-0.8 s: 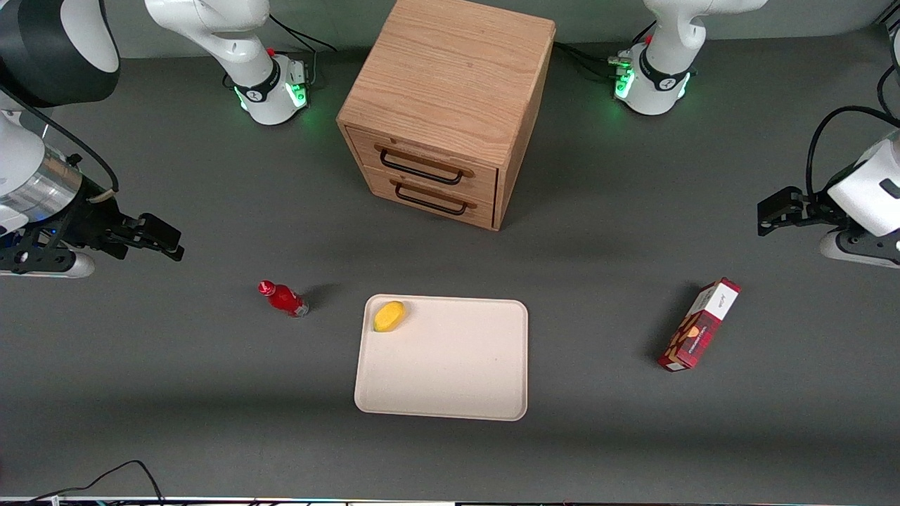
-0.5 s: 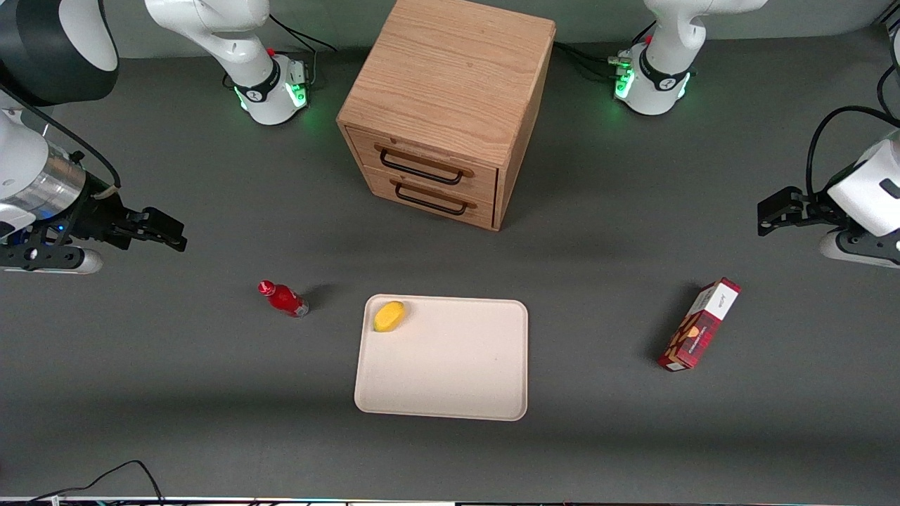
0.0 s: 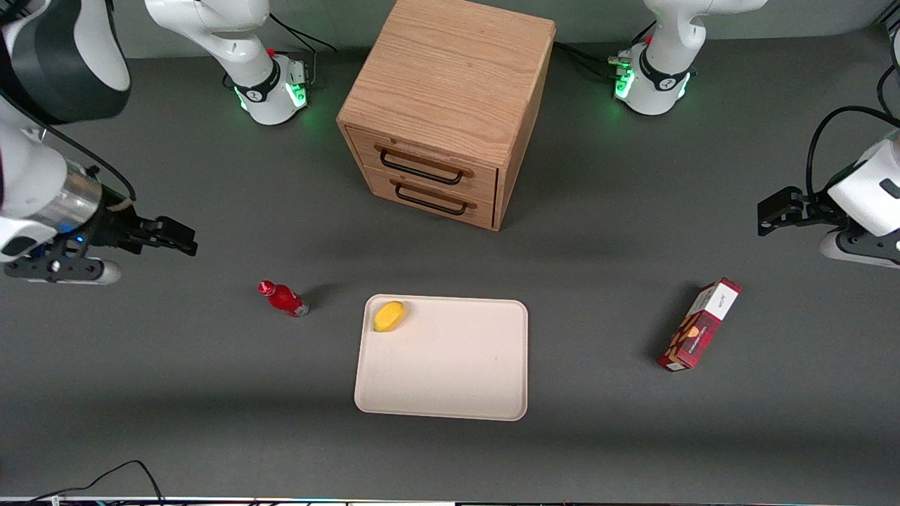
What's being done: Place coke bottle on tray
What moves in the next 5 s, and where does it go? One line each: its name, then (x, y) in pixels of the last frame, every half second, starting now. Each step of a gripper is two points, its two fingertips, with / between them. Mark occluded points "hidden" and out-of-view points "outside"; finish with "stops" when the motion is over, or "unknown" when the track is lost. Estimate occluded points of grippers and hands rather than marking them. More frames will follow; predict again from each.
red coke bottle: (284, 298) (284, 298) (284, 298) (284, 298) (284, 298) (284, 298) (251, 279) (205, 253) (213, 256) (277, 291) (337, 326)
gripper: (144, 250)/(194, 251) (204, 293)/(249, 292) (236, 296)/(279, 293) (249, 293)/(290, 289) (254, 292)/(286, 289) (264, 292)/(277, 290) (242, 284)/(257, 282) (165, 239)/(183, 237) (159, 225)/(177, 223) (251, 251)/(269, 250) (309, 318)/(326, 315)

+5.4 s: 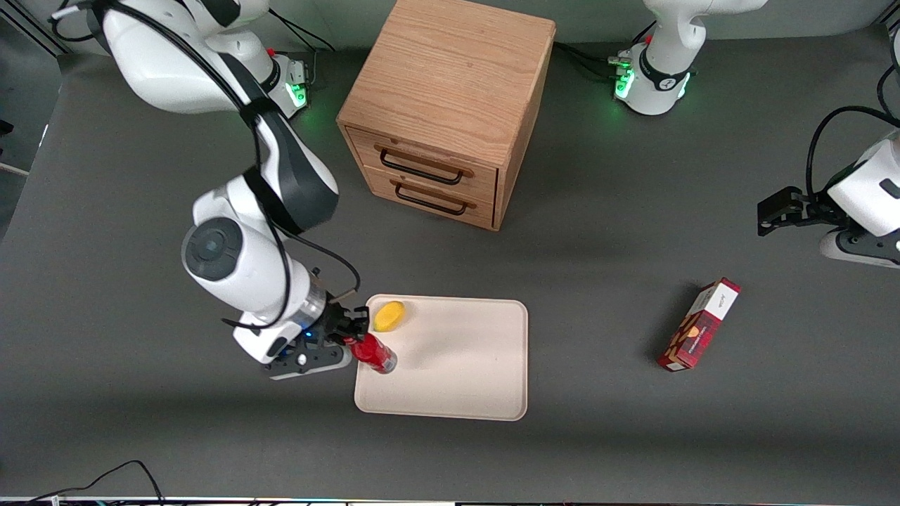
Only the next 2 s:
red coke bottle: (371, 351) (374, 367) (380, 367) stops
gripper: (346, 341)/(361, 338) (349, 357)/(364, 354) (359, 355)/(373, 351) (339, 359)/(381, 351) (280, 337)/(329, 331)

